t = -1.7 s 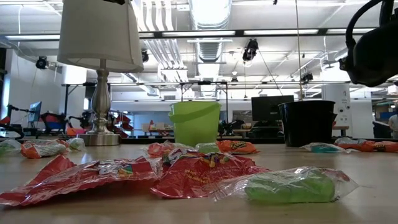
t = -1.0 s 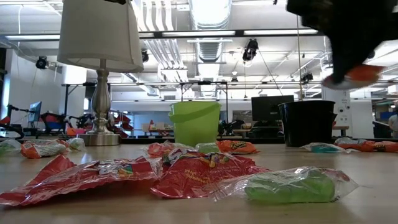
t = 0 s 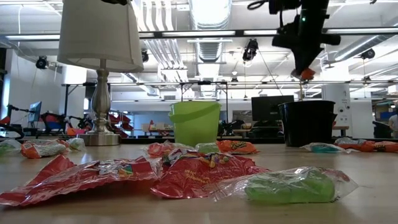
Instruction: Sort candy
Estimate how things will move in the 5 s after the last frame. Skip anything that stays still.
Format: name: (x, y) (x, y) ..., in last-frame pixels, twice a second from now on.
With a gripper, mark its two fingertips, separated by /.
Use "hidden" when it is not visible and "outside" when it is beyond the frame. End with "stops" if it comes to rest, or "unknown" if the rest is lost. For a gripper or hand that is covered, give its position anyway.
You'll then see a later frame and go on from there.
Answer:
robot's left gripper: (125, 4)/outside (126, 6)/(124, 1) (128, 10)/(127, 5) (133, 21)/(130, 11) (145, 10)/outside (151, 31)/(146, 21) (169, 53)/(169, 39) (176, 72)/(178, 58) (182, 102)/(188, 87) (193, 115)/(203, 95) (196, 168)/(210, 161)
robot's right gripper: (301, 74)/(302, 74) (302, 81)/(303, 81) (302, 83)/(307, 82) (302, 82)/(306, 82) (296, 65)/(301, 66) (293, 58)/(300, 61) (307, 61)/(313, 63) (311, 60)/(316, 62) stops

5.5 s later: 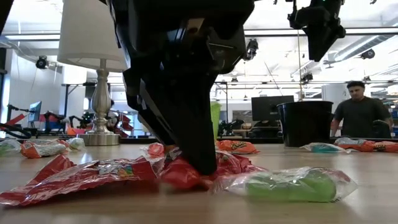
red Skittles packet: (208, 170) (208, 125) (208, 81) (204, 72) (200, 72) (194, 77) hidden hidden hidden hidden hidden
green candy in clear wrapper: (289, 185) (300, 187) (310, 189) stops
robot's left gripper: (200, 179)/(210, 180) (218, 155)/(219, 155) (209, 81)/(209, 81) (204, 68)/(204, 68) (200, 70)/(200, 70) (191, 78)/(191, 78) (186, 81)/(188, 82) (183, 76)/(186, 76) (186, 54)/(188, 51) (144, 41)/(145, 38) (111, 60)/(114, 56)

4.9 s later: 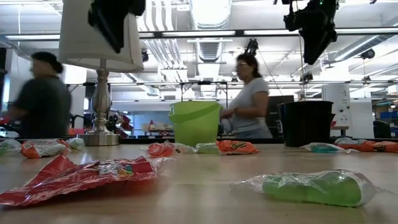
pale green candy in clear wrapper: (75, 144) (75, 144) (75, 144) (75, 144) (75, 144) (75, 143) (82, 134) (91, 124) (96, 118) hidden hidden
robot's left gripper: (119, 53)/(121, 49) (89, 87)/(94, 85) (75, 109)/(90, 109) (70, 121)/(87, 124) (70, 138)/(87, 142) (68, 146)/(83, 151) (76, 148)/(80, 150) (81, 141)/(81, 141) (98, 112)/(98, 112) (82, 64)/(82, 64) outside
robot's right gripper: (307, 63)/(311, 65) (307, 62)/(311, 65) (308, 63)/(311, 65) (307, 62)/(311, 65) (307, 62)/(311, 64) (307, 62)/(311, 64) (307, 61)/(311, 64) (305, 61)/(311, 64) (304, 61)/(310, 64) (298, 60)/(305, 64) (300, 61)/(305, 64)

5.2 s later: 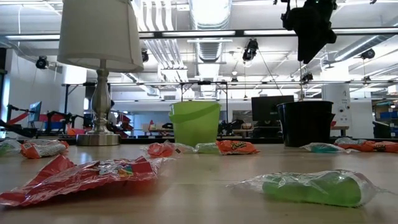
robot's left gripper: outside outside outside outside outside (69, 30)/(70, 27) (71, 20)/(69, 16) (58, 43)/(56, 41) (70, 51)/(70, 50) (76, 49)/(77, 48) (77, 49)/(78, 47)
robot's right gripper: (301, 61)/(306, 64) (303, 61)/(307, 64) (306, 61)/(310, 64) (308, 62)/(312, 64) (307, 55)/(312, 61) (312, 38)/(317, 46) (325, 52)/(335, 57) (332, 82)/(344, 85) (339, 108)/(354, 109) (341, 124)/(354, 122) (347, 147)/(358, 143)

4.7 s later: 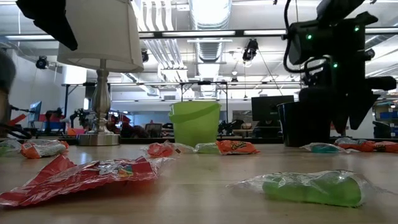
red-orange wrapped candy: (354, 145) (353, 145) (343, 137) (316, 108) (289, 71) hidden hidden hidden hidden hidden hidden
robot's left gripper: (77, 49)/(77, 47) (77, 49)/(78, 47) (78, 48)/(78, 46) (78, 48)/(79, 46) (80, 48)/(81, 45) (81, 47)/(82, 45) (81, 48)/(82, 45) (82, 47)/(84, 43) stops
robot's right gripper: (343, 132)/(356, 129) (352, 155)/(364, 151) (360, 153)/(361, 153) (301, 105)/(302, 106) (296, 75)/(297, 75) (310, 90)/(313, 90) (296, 84)/(303, 84) (284, 57)/(290, 63) (306, 44)/(314, 50) outside outside

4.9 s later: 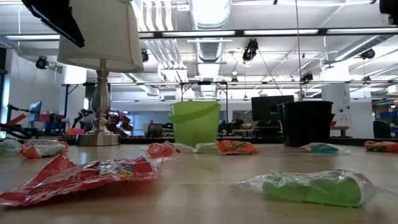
orange Reese's candy packet: hidden hidden hidden hidden hidden (353, 63) (331, 65) (314, 73) hidden hidden hidden
robot's left gripper: (84, 46)/(84, 43) (86, 44)/(86, 41) (89, 42)/(89, 37) (89, 42)/(89, 37) (90, 41)/(90, 37) (94, 39)/(95, 34) (97, 38)/(98, 32) (100, 35)/(101, 28) (102, 32)/(104, 25) (104, 46)/(107, 38) (110, 60)/(110, 53)
robot's right gripper: outside outside outside outside outside (378, 66)/(378, 66) (331, 65)/(331, 65) (314, 73)/(316, 73) (309, 80)/(315, 80) (297, 70)/(303, 71) (294, 66)/(301, 68)

